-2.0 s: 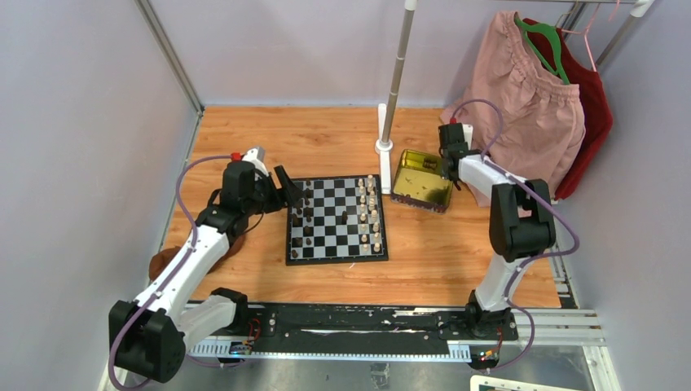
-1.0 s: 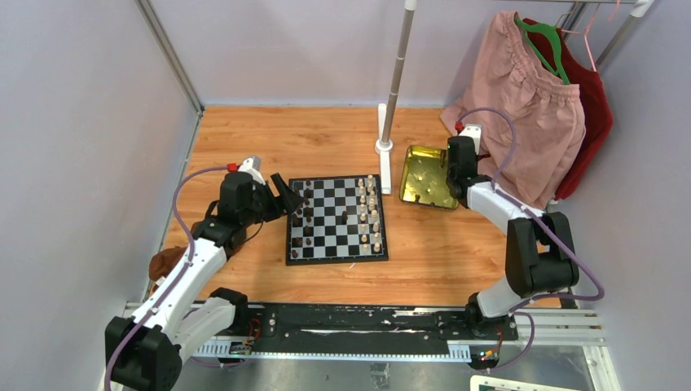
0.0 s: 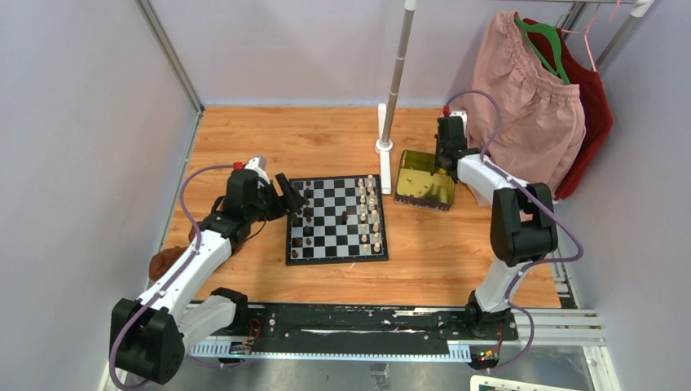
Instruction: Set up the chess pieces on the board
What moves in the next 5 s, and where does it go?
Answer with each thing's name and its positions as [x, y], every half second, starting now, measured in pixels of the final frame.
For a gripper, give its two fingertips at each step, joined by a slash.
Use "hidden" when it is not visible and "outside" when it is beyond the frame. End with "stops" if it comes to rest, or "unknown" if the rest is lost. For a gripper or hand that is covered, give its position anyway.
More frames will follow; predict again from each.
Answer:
left gripper: [307, 201]/[299, 210] [307, 201]/[300, 210] [308, 201]/[300, 210] [308, 201]/[300, 210] [307, 200]/[300, 209] [305, 197]/[299, 206] [303, 197]/[297, 206] [305, 196]/[298, 206] [313, 191]/[304, 201] [325, 184]/[312, 194] [332, 183]/[316, 193]
right gripper: [435, 173]/[446, 177] [430, 176]/[437, 178] [428, 178]/[434, 179] [428, 178]/[434, 179] [426, 171]/[434, 174] [423, 166]/[432, 169] [420, 171]/[429, 174] [409, 175]/[417, 179] [371, 179]/[377, 184] [336, 190]/[340, 196] [325, 192]/[330, 197]

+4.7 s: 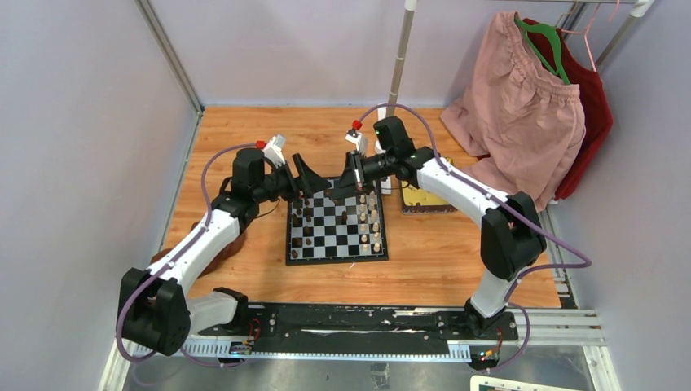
dark chess piece: [328, 194] [325, 193] [325, 193] [326, 193] [326, 193] [326, 193] [326, 193] [326, 192] [326, 191] [322, 187] [318, 183]
left gripper: [330, 185]/[315, 193] [333, 181]/[316, 192] [333, 182]/[318, 193] [333, 182]/[320, 193] [332, 179]/[321, 191] [331, 177]/[321, 191] [331, 179]/[321, 190] [329, 180]/[322, 189] [327, 181]/[322, 188] [318, 177]/[313, 185] [310, 174]/[305, 183]
right gripper: [327, 192]/[331, 198] [323, 191]/[328, 197] [323, 191]/[328, 196] [324, 191]/[328, 196] [324, 191]/[328, 195] [324, 191]/[328, 195] [324, 191]/[328, 195] [324, 190]/[328, 195] [324, 188]/[328, 194] [321, 184]/[326, 189] [319, 180]/[323, 185]

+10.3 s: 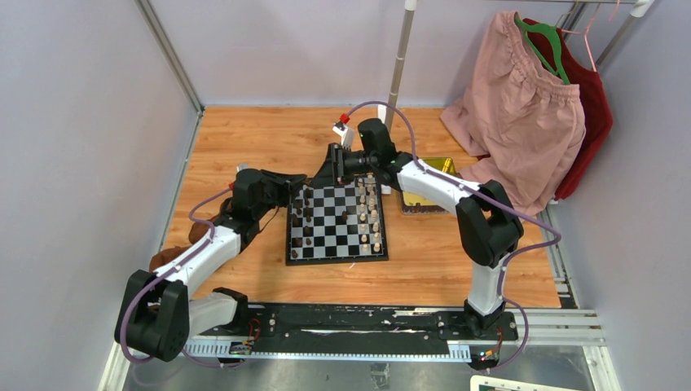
left gripper: [308, 176]/[304, 184] [308, 175]/[304, 184] [303, 174]/[297, 186] [298, 174]/[290, 189] [293, 173]/[283, 191] [269, 186]/[264, 203] [246, 199]/[245, 214] [247, 206]/[244, 220] stops
right gripper: [309, 183]/[313, 188] [308, 184]/[312, 189] [305, 182]/[310, 187] [303, 180]/[307, 185] [300, 178]/[305, 184] [295, 196]/[301, 199] [290, 214]/[297, 214] [302, 228]/[310, 226] [302, 230]/[310, 228] [304, 228]/[312, 226] [318, 223]/[327, 220]

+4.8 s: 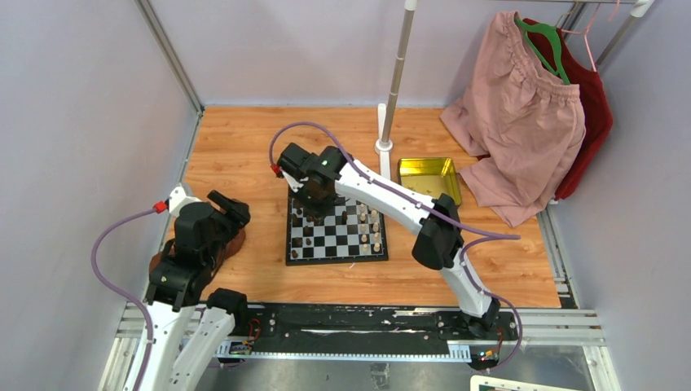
left gripper: [248, 208]/[245, 223] [254, 205]/[254, 218] [256, 204]/[257, 217] [256, 204]/[257, 217] [286, 206]/[286, 223] [323, 209]/[315, 231] [345, 213]/[331, 234] [348, 214]/[333, 233] [347, 215]/[333, 233] [343, 219]/[332, 233] [340, 220]/[331, 232]
right gripper: [313, 220]/[322, 218] [327, 228]/[336, 224] [331, 235]/[341, 229] [330, 235]/[340, 230] [351, 197]/[366, 197] [383, 178]/[397, 179] [401, 175]/[413, 177] stops

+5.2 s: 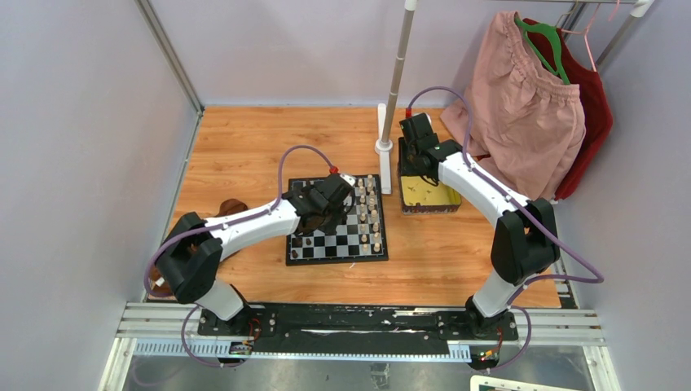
left gripper: [339, 220]/[330, 232] [328, 207]/[320, 219] [317, 214]/[308, 225] [305, 220]/[297, 231] [302, 223]/[295, 233] [302, 224]/[295, 234] [301, 226]/[295, 235] [302, 226]/[296, 235] [302, 226]/[295, 235] [305, 224]/[298, 234] [327, 210]/[317, 226]

